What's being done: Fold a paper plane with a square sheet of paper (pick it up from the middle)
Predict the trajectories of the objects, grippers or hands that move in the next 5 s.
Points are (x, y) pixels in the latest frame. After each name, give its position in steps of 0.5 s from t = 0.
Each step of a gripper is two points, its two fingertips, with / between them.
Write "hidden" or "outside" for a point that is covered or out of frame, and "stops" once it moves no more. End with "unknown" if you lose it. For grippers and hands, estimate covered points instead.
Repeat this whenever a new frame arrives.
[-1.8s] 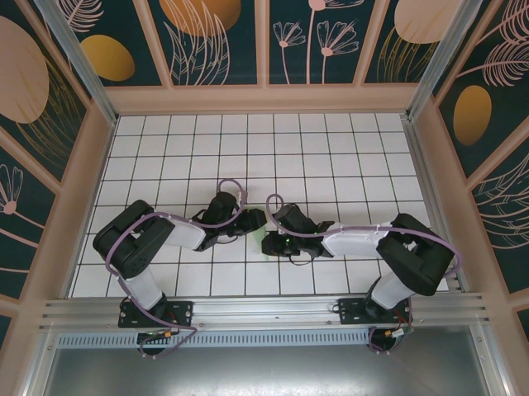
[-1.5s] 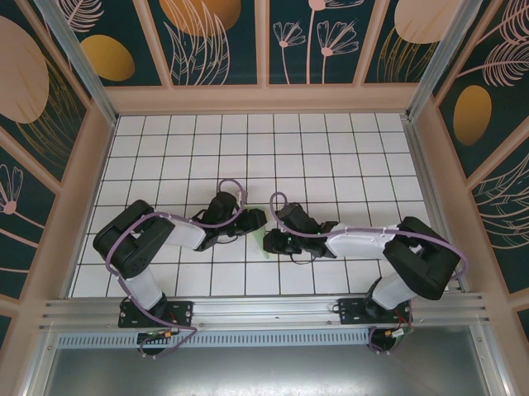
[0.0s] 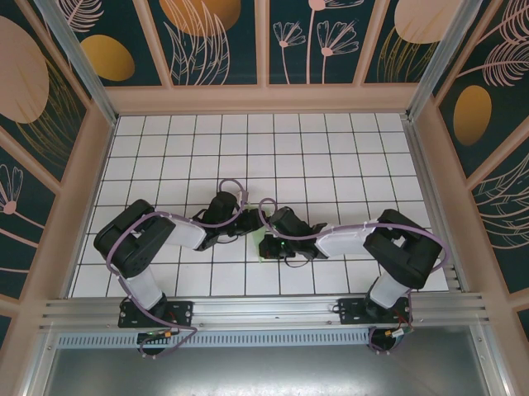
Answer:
robot's right gripper: (261, 252)/(262, 252) (260, 252)/(262, 252) (264, 252)/(264, 252) (265, 253)/(267, 253) (265, 256)/(266, 256) (265, 256)/(268, 255) (262, 239)/(263, 239) (259, 247)/(259, 247) (257, 256)/(257, 256) (259, 260)/(259, 260) (256, 243)/(257, 243)

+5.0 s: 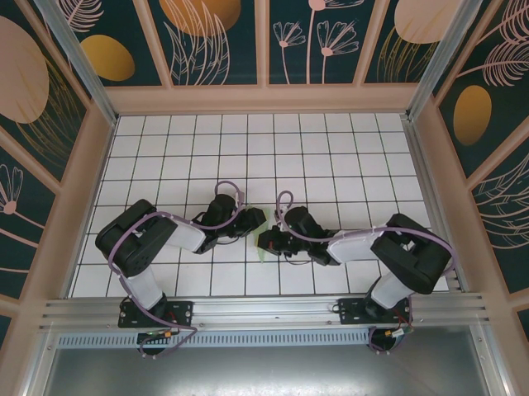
green folded paper: (260, 228) (258, 229) (255, 230) (253, 232) (253, 232) (251, 232) (249, 231) stops
robot's left gripper: (260, 222)/(266, 218) (260, 222)/(266, 218) (256, 222)/(264, 216) (256, 218)/(264, 213) (255, 222)/(262, 218) (251, 223)/(257, 218) (247, 220)/(254, 216) (239, 216)/(245, 212) (222, 211)/(230, 206) (234, 208)/(241, 204) (249, 223)/(256, 219)
robot's right gripper: (256, 243)/(257, 243) (260, 249)/(260, 250) stops

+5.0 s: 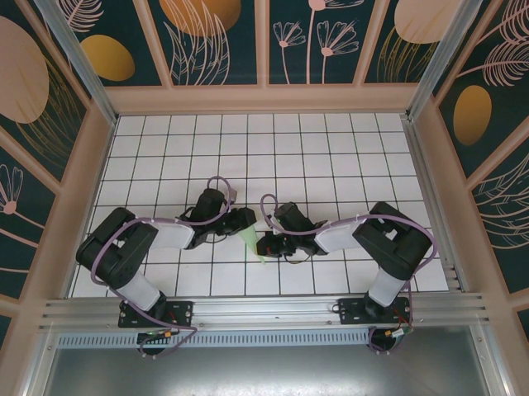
robot's left gripper: (249, 222)/(257, 218) (247, 224)/(254, 220) (247, 224)/(254, 220) (247, 224)/(254, 220) (247, 223)/(253, 220) (247, 224)/(254, 220) (248, 223)/(254, 220) (241, 219)/(248, 215) (226, 210)/(235, 206) (233, 208)/(240, 205) (238, 222)/(245, 219)
robot's right gripper: (258, 252)/(258, 252) (262, 250)/(262, 250) (253, 239)/(254, 239) (249, 243)/(250, 243) (257, 256)/(257, 257) (258, 255)/(259, 255) (253, 245)/(253, 245) stops

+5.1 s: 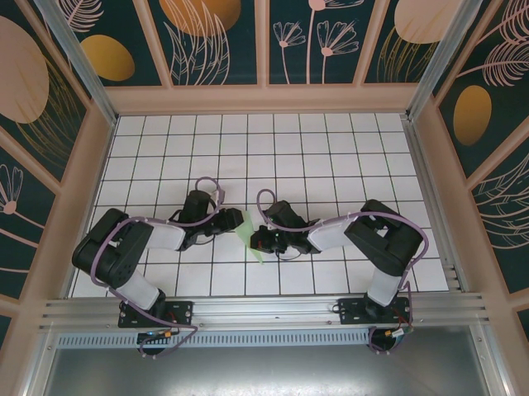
green folded paper: (245, 230) (245, 230) (245, 230) (246, 230) (246, 230) (251, 238) stops
robot's left gripper: (237, 220)/(243, 218) (223, 209)/(231, 205) (236, 214)/(243, 211) (236, 219)/(241, 217) (236, 219)/(241, 217) (236, 220)/(239, 218) (233, 218)/(238, 216) (243, 222)/(247, 220) (248, 224)/(251, 222) (248, 225)/(250, 223) (242, 219)/(250, 216)
robot's right gripper: (251, 246)/(252, 246) (252, 246)/(252, 246) (252, 246)/(252, 246) (252, 244)/(253, 245) (239, 235)/(239, 235) (243, 240)/(244, 240) (250, 248)/(250, 248) (247, 240)/(248, 240) (248, 241)/(249, 241) (258, 259)/(259, 259) (273, 253)/(275, 253)

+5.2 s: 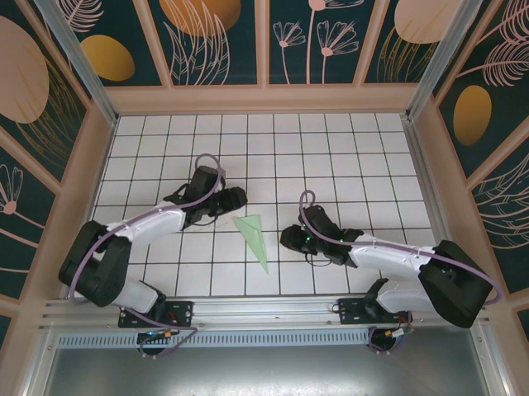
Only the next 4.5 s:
green folded paper: (253, 236) (253, 236) (253, 236) (251, 238) (250, 240) (249, 243) (249, 242) (250, 242) (250, 238) (267, 222)
robot's left gripper: (231, 204)/(244, 199) (241, 225)/(260, 222) (240, 228)/(253, 226) (234, 231)/(245, 230) (231, 235)/(239, 235) (229, 238)/(236, 237) (230, 236)/(238, 236) (230, 236)/(238, 236) (230, 236)/(238, 235) (224, 215)/(234, 213)
robot's right gripper: (282, 238)/(287, 239) (281, 234)/(288, 236) (273, 234)/(280, 236) (266, 236)/(273, 238) (254, 239)/(263, 240) (251, 242)/(260, 243) (248, 247)/(259, 247) (248, 250)/(259, 249) (252, 248)/(255, 248) (269, 223)/(269, 223)

